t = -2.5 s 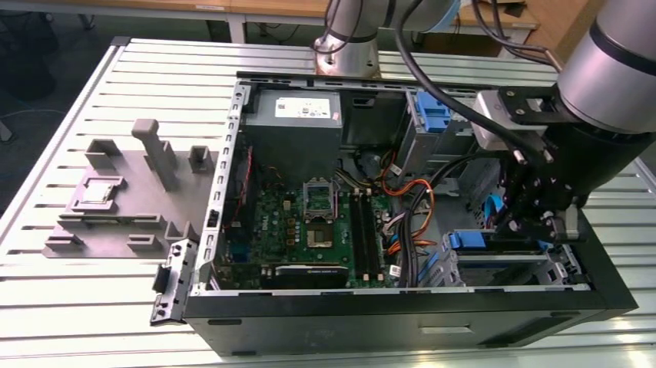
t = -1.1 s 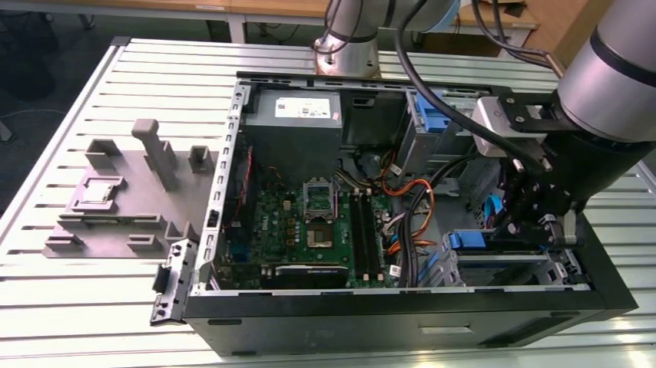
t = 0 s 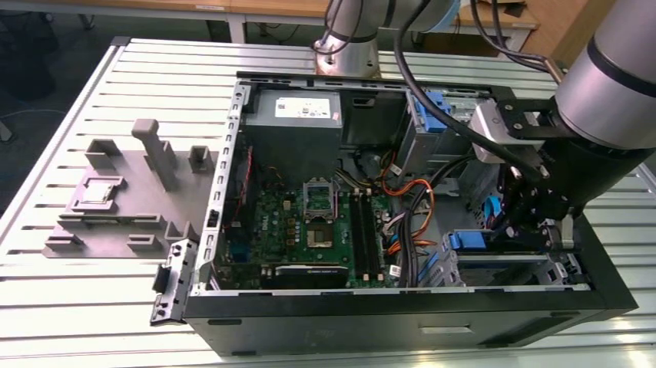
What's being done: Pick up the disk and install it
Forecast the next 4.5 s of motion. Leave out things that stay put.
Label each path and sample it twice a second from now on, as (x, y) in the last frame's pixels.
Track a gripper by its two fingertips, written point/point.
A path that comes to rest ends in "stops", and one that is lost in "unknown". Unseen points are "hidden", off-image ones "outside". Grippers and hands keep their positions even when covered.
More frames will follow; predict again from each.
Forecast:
gripper: (501, 231)/(503, 236) (501, 231)/(503, 236) (503, 229)/(504, 234) (503, 229)/(504, 234) (502, 230)/(503, 235) (501, 229)/(503, 237) (501, 227)/(504, 238) (504, 224)/(507, 235) (507, 220)/(511, 231) (510, 224)/(511, 224)

